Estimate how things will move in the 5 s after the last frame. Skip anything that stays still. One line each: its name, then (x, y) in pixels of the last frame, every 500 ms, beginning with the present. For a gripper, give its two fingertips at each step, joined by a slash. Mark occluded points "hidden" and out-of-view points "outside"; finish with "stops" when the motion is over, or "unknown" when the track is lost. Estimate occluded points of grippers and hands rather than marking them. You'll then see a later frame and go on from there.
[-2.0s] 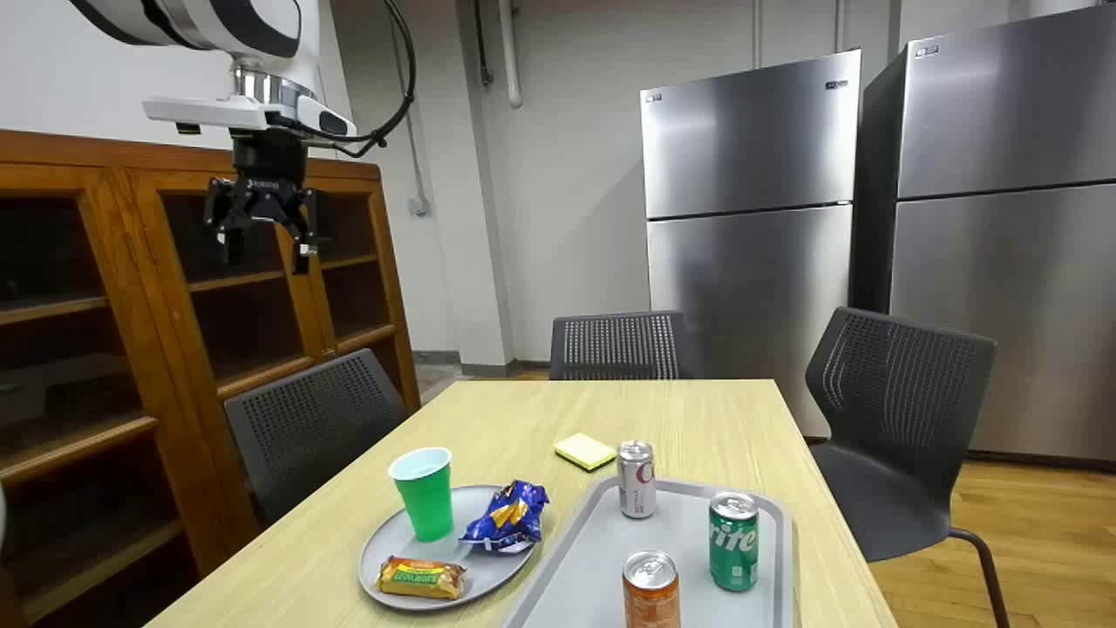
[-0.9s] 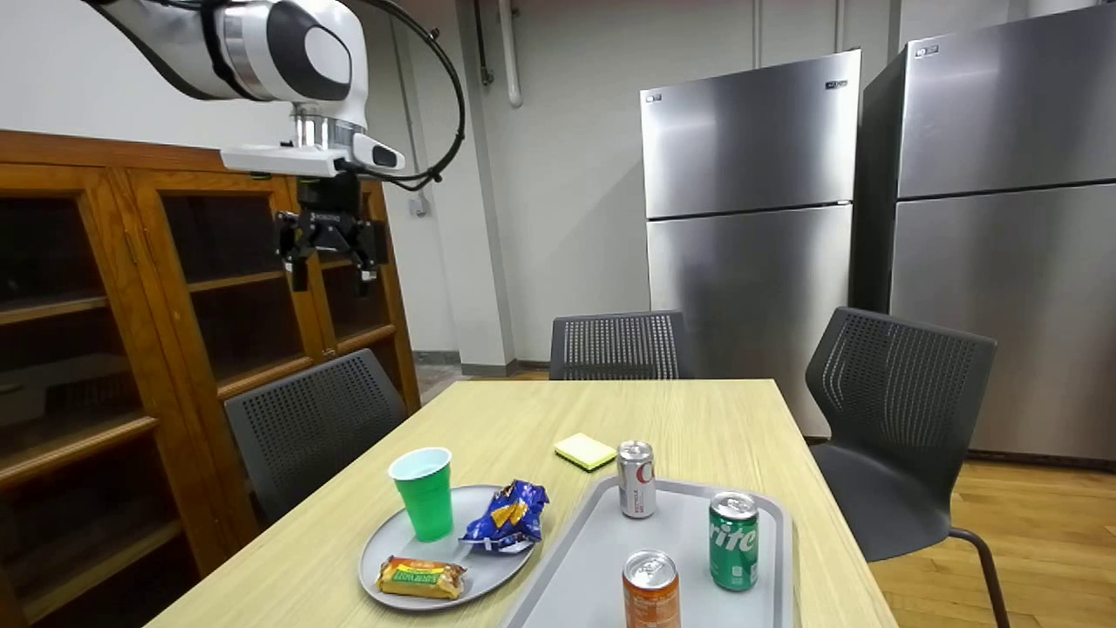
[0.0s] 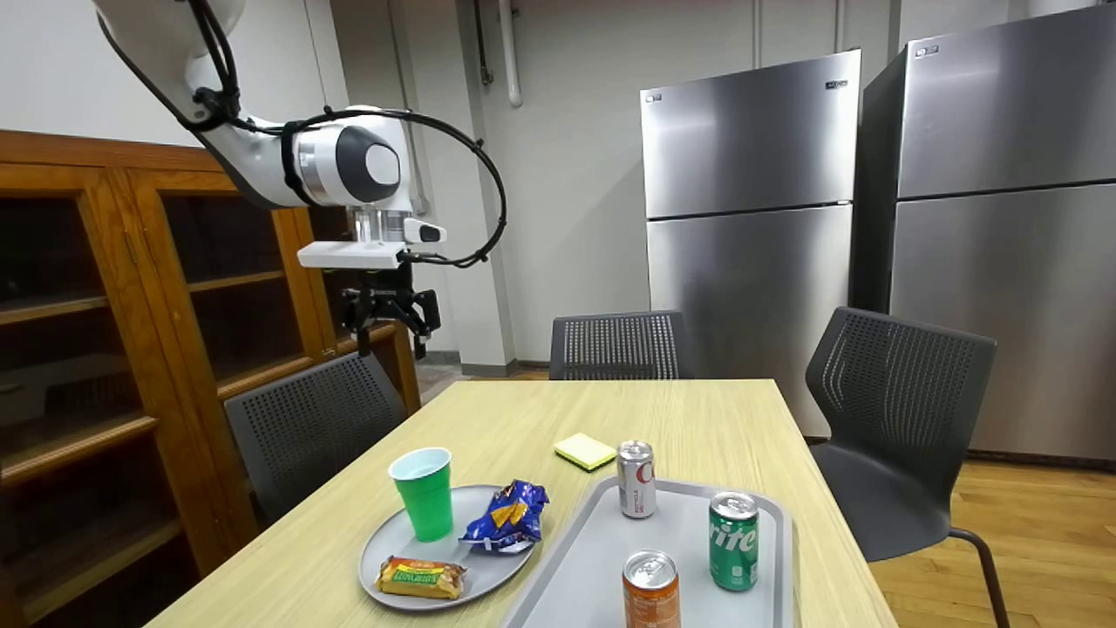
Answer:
green plastic cup: (424, 492) (424, 492) (424, 492) (424, 492) (424, 492) (424, 492) (424, 492) (424, 489) (424, 486) (411, 468) (395, 444)
gripper: (422, 357)/(369, 356) (423, 375)/(373, 375) (415, 407)/(366, 406) (419, 429)/(371, 429) (418, 451)/(368, 453) (415, 465)/(365, 469) (412, 475)/(376, 477) (404, 479)/(398, 480) (405, 476)/(402, 476) (392, 438)/(390, 439) (371, 412)/(369, 413)

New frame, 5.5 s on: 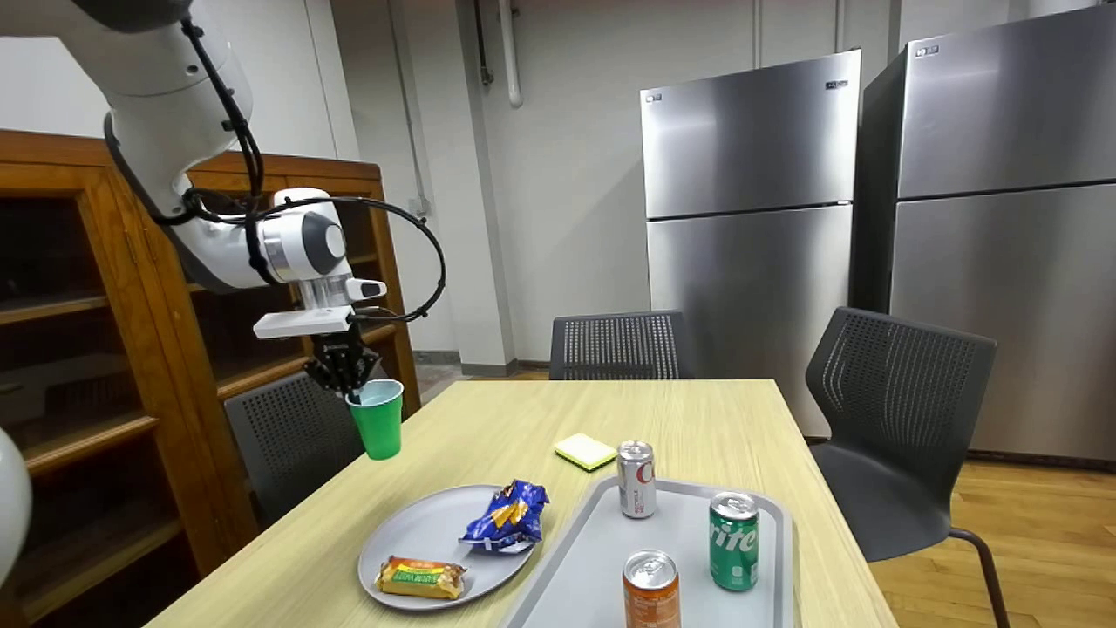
green plastic cup: (377, 419) (370, 429) (373, 446) (382, 457) (381, 463) stops
gripper: (358, 407)/(356, 407) (351, 417)/(349, 417) (354, 434)/(352, 434) (363, 445)/(361, 445) (366, 451)/(364, 451) (378, 446)/(352, 451) (385, 415)/(337, 423) (386, 371)/(336, 376) (420, 365)/(368, 368) (469, 388)/(414, 390) (468, 390)/(414, 392)

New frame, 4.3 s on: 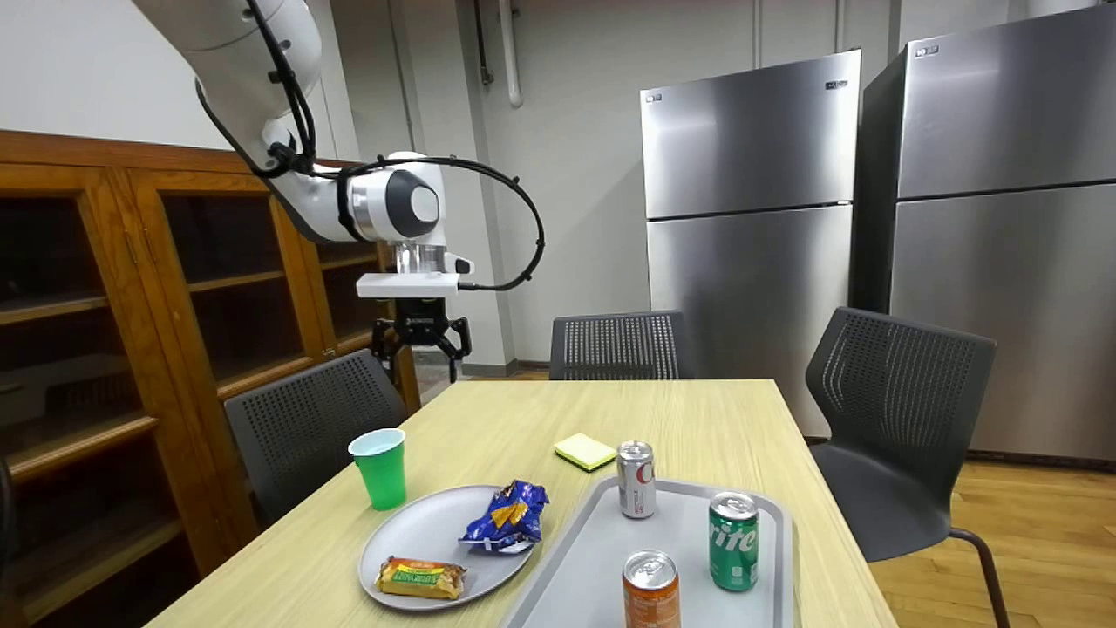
gripper: (454, 381)/(400, 383) (469, 390)/(414, 392) (469, 391)/(414, 392) (476, 414)/(422, 417) (499, 433)/(445, 437) (516, 463)/(461, 470) (524, 488)/(469, 496) (524, 494)/(471, 501) (510, 503)/(488, 506) (500, 504)/(499, 504) (502, 489)/(501, 489)

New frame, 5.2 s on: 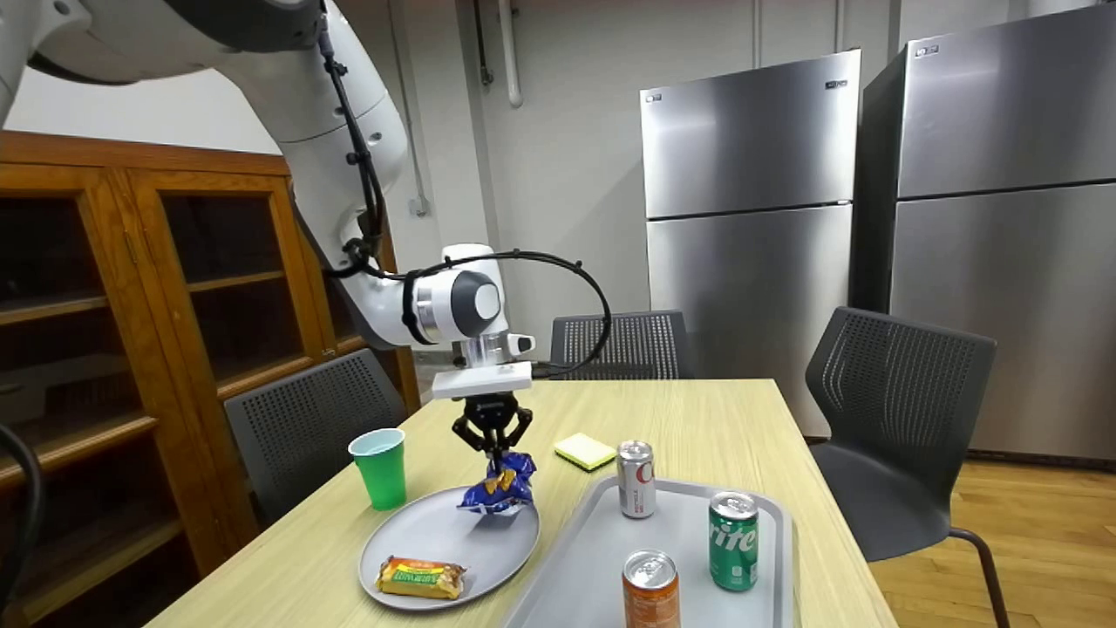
blue snack bag: (499, 487) (489, 454) (490, 448) (492, 445) (494, 446) (496, 452) stops
gripper: (502, 472)/(501, 472) (491, 440)/(491, 440) (488, 427)/(487, 427) (493, 429)/(493, 429) (498, 434)/(497, 434) (501, 440)/(496, 439) (513, 430)/(485, 428) (514, 414)/(473, 414) (511, 424)/(465, 426) (510, 430)/(460, 433) (502, 431)/(449, 435)

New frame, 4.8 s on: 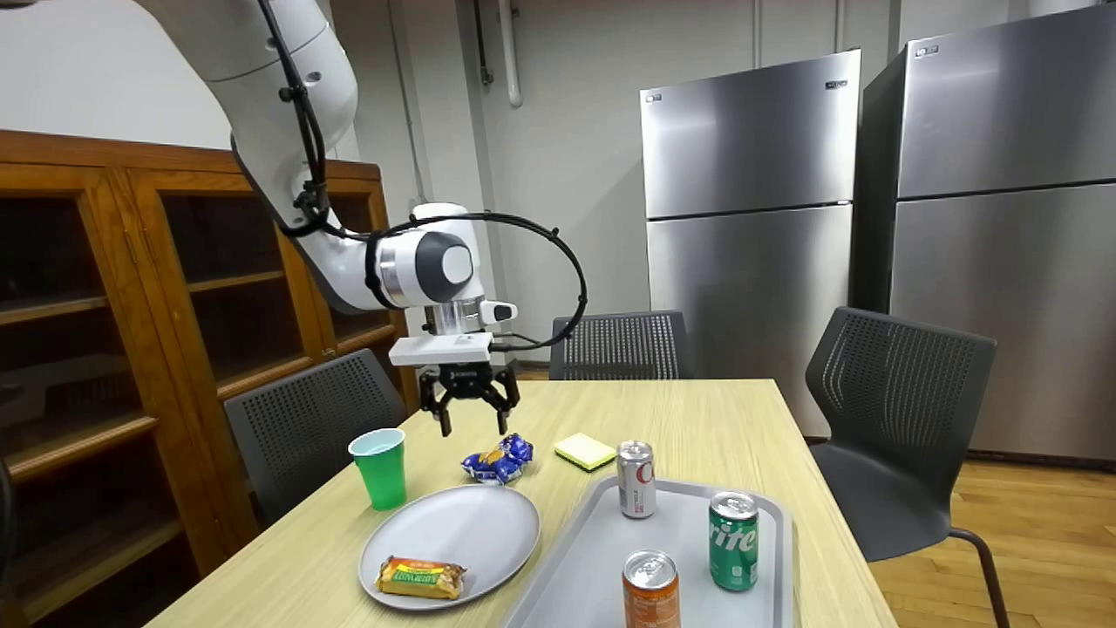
gripper: (503, 431)/(451, 434) (502, 432)/(450, 436) (490, 447)/(440, 447) (468, 483)/(429, 470) (445, 518)/(416, 495) (443, 519)/(414, 496) (433, 538)/(409, 510) (419, 565)/(402, 533) (417, 573)/(406, 536) (418, 584)/(411, 545) (417, 594)/(412, 554)

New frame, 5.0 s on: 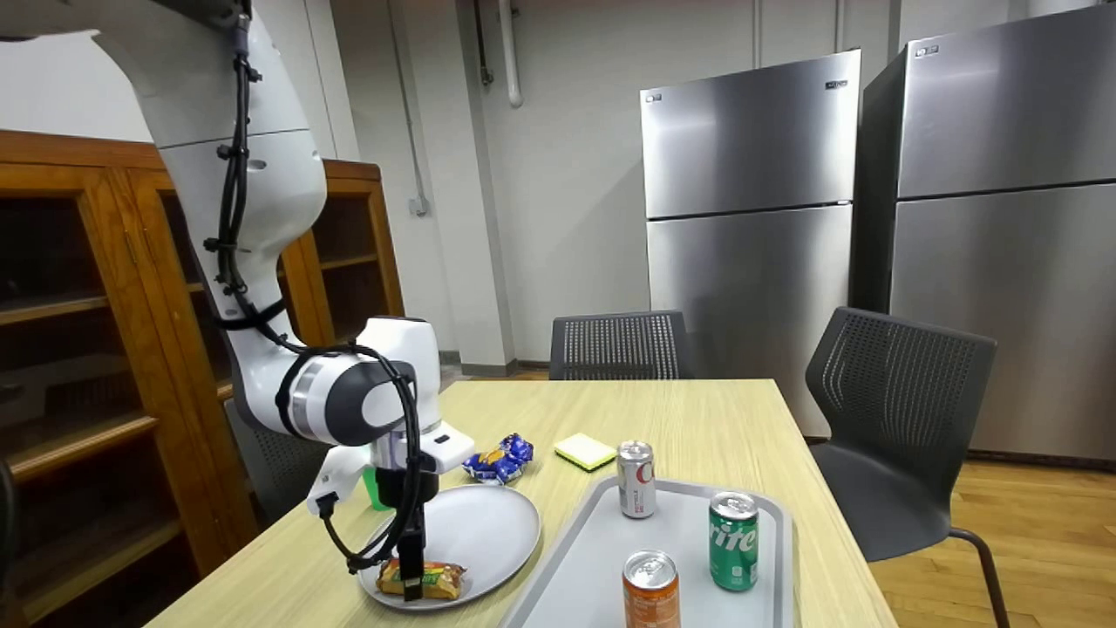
yellow wrapped granola bar: (420, 577) (422, 574) (418, 559) (389, 539) (333, 545) (277, 551) (283, 566) (294, 574) (306, 569) (311, 576) (312, 577)
gripper: (417, 594)/(412, 554) (416, 590)/(414, 569) (417, 577)/(414, 559) (390, 546)/(384, 529) (326, 541)/(315, 527) (281, 558)/(263, 548) (278, 583)/(255, 576) (305, 583)/(281, 577) (313, 578)/(290, 573) (321, 574)/(286, 566) (329, 561)/(279, 549)

